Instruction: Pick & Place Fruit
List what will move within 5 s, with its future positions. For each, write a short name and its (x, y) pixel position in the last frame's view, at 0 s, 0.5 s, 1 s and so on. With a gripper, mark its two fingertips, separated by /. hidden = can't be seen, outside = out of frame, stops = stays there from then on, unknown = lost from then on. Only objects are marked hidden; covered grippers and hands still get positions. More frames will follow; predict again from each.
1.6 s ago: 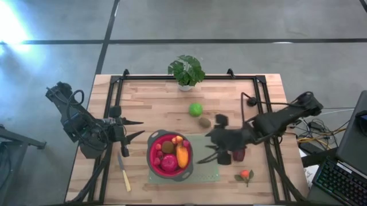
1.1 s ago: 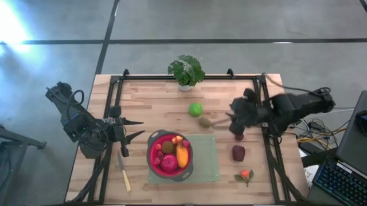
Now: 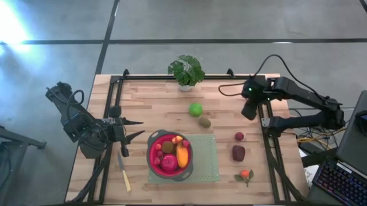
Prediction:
robot's right gripper: (244, 108)/(247, 103) (235, 114)/(238, 109) (212, 109)/(213, 102) (207, 118)/(209, 109) (204, 122)/(205, 113) (205, 126)/(206, 117) (205, 127)/(206, 118) (205, 129)/(205, 120) (203, 132)/(202, 122) (202, 131)/(201, 123) (204, 131)/(204, 123)

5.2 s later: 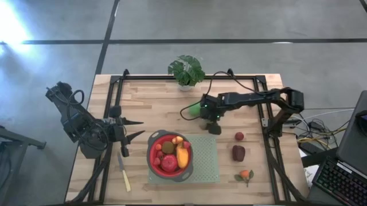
brown kiwi: (204, 122) (209, 117) (211, 130) (206, 146) (196, 155) (186, 158) (181, 160) (175, 168) (177, 168) stops
robot's right gripper: (205, 129)/(205, 122) (210, 122)/(208, 114) (213, 136)/(209, 126) (211, 152)/(205, 141) (199, 161)/(192, 150) (190, 164)/(183, 153) (188, 165)/(181, 153) (189, 167)/(180, 152) (204, 157)/(193, 141) (220, 123)/(223, 108) (228, 102)/(236, 92)

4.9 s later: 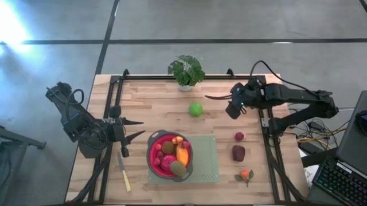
dark purple mangosteen: hidden (252, 102) (252, 102) (252, 102) (252, 102) (252, 102) (252, 102) (251, 101) (250, 101) (246, 101) (236, 102)
robot's left gripper: (144, 123)/(146, 130) (145, 123)/(147, 130) (142, 111)/(145, 118) (131, 91)/(137, 101) (122, 82)/(131, 91) (122, 81)/(130, 90) (124, 83)/(132, 92) (126, 85)/(134, 95) (130, 89)/(137, 98) stops
robot's right gripper: (229, 102)/(237, 93) (226, 102)/(232, 93) (216, 99)/(219, 91) (229, 99)/(233, 90) (237, 100)/(246, 93) (242, 104)/(252, 99) (245, 106)/(254, 102) (245, 107)/(253, 104) (241, 106)/(249, 103) (239, 110)/(245, 107) (233, 110)/(239, 106)

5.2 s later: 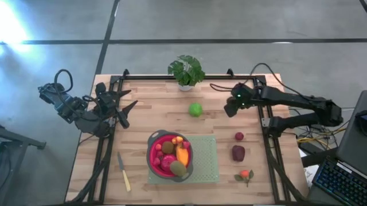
dark purple mangosteen: (232, 102) (223, 107) (217, 114) (213, 119) (210, 121) stops
robot's left gripper: (132, 91)/(138, 100) (139, 96)/(145, 107) (163, 95)/(167, 105) (182, 97)/(184, 107) (198, 107)/(198, 115) (200, 111)/(199, 119) (199, 109)/(199, 123) (206, 112)/(204, 126) (212, 112)/(211, 126) (214, 113)/(213, 125) (214, 112)/(213, 122)
robot's right gripper: (227, 107)/(234, 103) (216, 112)/(216, 105) (213, 122)/(211, 113) (210, 126)/(207, 117) (206, 130)/(202, 121) stops

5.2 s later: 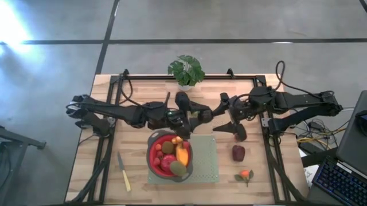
dark purple mangosteen: (205, 116) (177, 113) (160, 126) (158, 140) (159, 143) (157, 145) (155, 147) stops
robot's left gripper: (209, 107)/(209, 118) (178, 101)/(178, 114) (163, 122)/(161, 135) (160, 135)/(157, 147) (161, 138)/(158, 149) (159, 138)/(156, 149) (159, 136)/(156, 151) (163, 126)/(160, 142) (152, 105)/(152, 122) (146, 100)/(146, 118) (146, 101)/(147, 118)
robot's right gripper: (213, 130)/(208, 118) (220, 107)/(224, 95) (222, 98)/(227, 89) (222, 97)/(227, 90) (222, 98)/(227, 89) (222, 98)/(227, 89) (222, 97)/(227, 90) (218, 99)/(223, 91) (208, 101)/(213, 92) (199, 106)/(206, 95) (194, 110)/(200, 99)

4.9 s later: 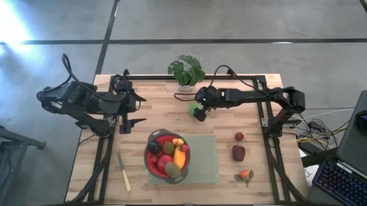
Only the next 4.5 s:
green apple: (196, 109) (196, 109) (196, 109) (198, 109) (200, 109) (202, 109) (205, 111) (208, 113) stops
robot's left gripper: (146, 100)/(146, 118) (147, 101)/(147, 119) (147, 101)/(147, 119) (147, 101)/(147, 119) (147, 101)/(147, 119) (159, 99)/(158, 117) (183, 96)/(182, 110) (190, 99)/(187, 114) (199, 97)/(197, 114) (208, 104)/(202, 118)
robot's right gripper: (194, 109)/(200, 98) (193, 111)/(199, 101) (193, 115)/(199, 105) (194, 115)/(199, 106) (195, 117)/(199, 108) (198, 116)/(200, 104) (206, 123)/(204, 110) stops

